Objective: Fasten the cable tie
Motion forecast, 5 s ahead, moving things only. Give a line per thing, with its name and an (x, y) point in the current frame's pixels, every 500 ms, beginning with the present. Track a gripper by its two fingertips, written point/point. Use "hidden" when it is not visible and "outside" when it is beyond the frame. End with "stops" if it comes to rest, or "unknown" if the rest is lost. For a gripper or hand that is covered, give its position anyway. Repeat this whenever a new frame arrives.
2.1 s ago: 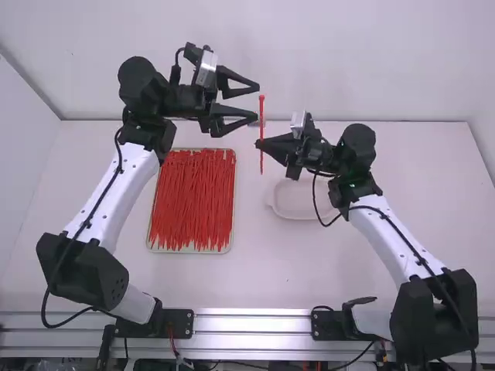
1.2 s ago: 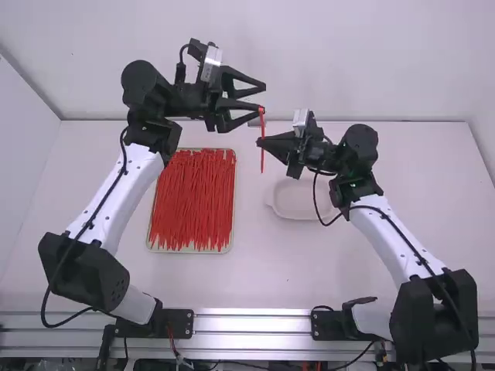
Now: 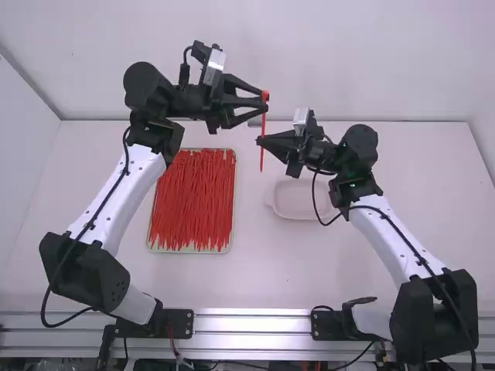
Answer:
red cable tie: (263, 131) (263, 131) (262, 135) (253, 128) (244, 120) (240, 120) (240, 129) (240, 145) (241, 158) (244, 169) (248, 174)
robot's left gripper: (268, 97)/(267, 107) (268, 102)/(268, 102) (266, 100)/(266, 100) (244, 80)/(244, 80) (237, 75)/(237, 75) (239, 80)/(239, 80) (239, 88)/(239, 88) (238, 104)/(238, 104) (242, 115)/(242, 115) (244, 126)/(244, 126) (255, 130)/(255, 130)
robot's right gripper: (258, 140)/(258, 140) (258, 141)/(258, 141) (256, 146)/(260, 135) (252, 160)/(263, 124) (253, 170)/(263, 131) (254, 174)/(264, 135) (250, 185)/(257, 145) (256, 186)/(263, 146) (253, 209)/(253, 178) (253, 210)/(253, 188) (253, 212)/(252, 194)

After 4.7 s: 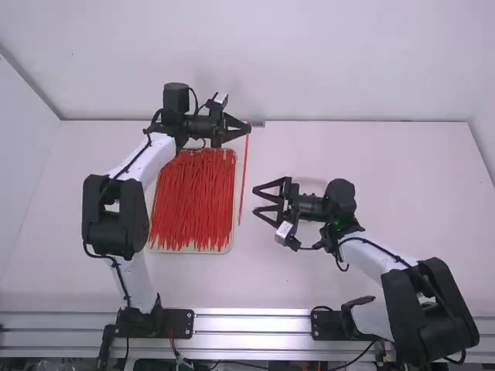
red cable tie: (244, 173) (250, 175) (256, 176) (259, 177) (259, 177) (259, 177) (260, 175) (261, 173) (260, 170) (261, 161) (264, 149)
robot's left gripper: (251, 129)/(251, 129) (258, 131)/(258, 131) (265, 134)/(265, 134) (266, 134)/(266, 134) (266, 135)/(266, 135) (266, 136)/(266, 136) (266, 135)/(266, 135) (266, 135)/(266, 135) (266, 135)/(266, 135) (266, 135)/(266, 135) (268, 118)/(268, 118)
robot's right gripper: (254, 211)/(253, 191) (252, 210)/(252, 195) (254, 208)/(254, 201) (254, 206)/(254, 203) (254, 206)/(254, 203) (254, 205)/(254, 205) (254, 205)/(254, 205) (258, 202)/(258, 202) (254, 196)/(254, 196) (256, 189)/(256, 189) (263, 163)/(263, 163)

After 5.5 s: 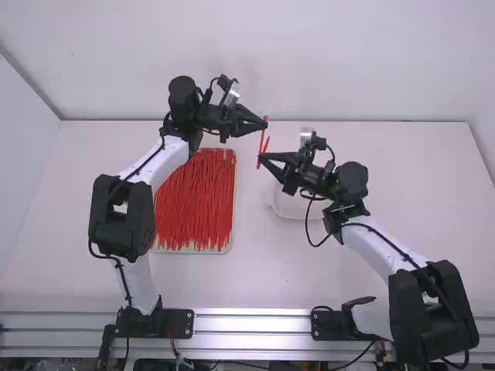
red cable tie: (263, 146) (263, 146) (261, 148) (264, 150) (267, 153) stops
robot's left gripper: (267, 125)/(267, 125) (267, 125)/(267, 125) (267, 127)/(267, 127) (278, 137)/(278, 137) stops

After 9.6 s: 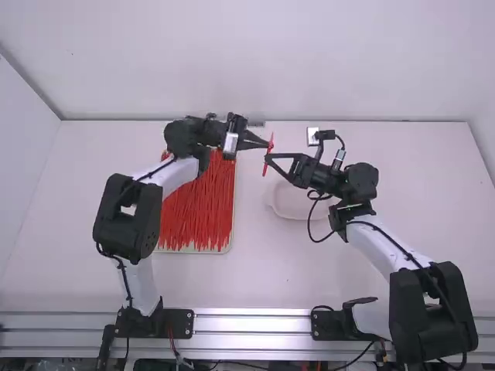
red cable tie: (268, 155) (268, 156) (268, 156) (268, 156) (268, 155) (268, 153) (267, 154) (266, 157) (267, 159) (268, 162) (271, 165)
robot's left gripper: (272, 145)/(272, 145) (272, 148)/(272, 148) (272, 148)/(272, 148) (272, 148)/(272, 148) (272, 147)/(272, 147) (272, 149)/(272, 149) (272, 148)/(272, 148) (270, 152)/(270, 152) (270, 152)/(270, 152) (274, 156)/(274, 156) (274, 160)/(274, 160)
robot's right gripper: (267, 157)/(267, 157) (267, 156)/(267, 156) (268, 155)/(268, 155) (268, 155)/(268, 155) (270, 152)/(270, 152) (269, 151)/(269, 151) (269, 151)/(269, 151) (280, 142)/(282, 141) (272, 145)/(274, 145) stops

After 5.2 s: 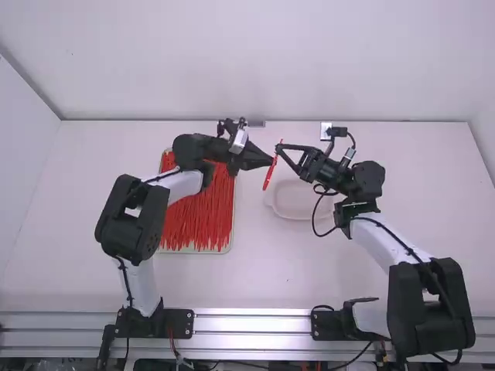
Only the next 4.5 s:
red cable tie: (272, 166) (280, 165) (284, 156) (277, 141) (273, 129) (275, 121) (276, 115) (283, 118) (291, 132) (297, 148)
robot's left gripper: (275, 162)/(275, 162) (272, 178)/(272, 178) (271, 181)/(271, 181) (263, 174)/(263, 174) (259, 150)/(259, 150) (264, 146)/(264, 146) (265, 146)/(265, 146) (267, 135)/(263, 149) (246, 123)/(246, 134) (231, 147)/(239, 147)
robot's right gripper: (277, 146)/(277, 146) (298, 137)/(298, 137) (305, 126)/(305, 126) (305, 128)/(306, 127) (273, 143)/(277, 140) (265, 135)/(269, 133) (266, 132)/(266, 132) (272, 137)/(272, 137) (283, 148)/(283, 148) (290, 162)/(290, 162)

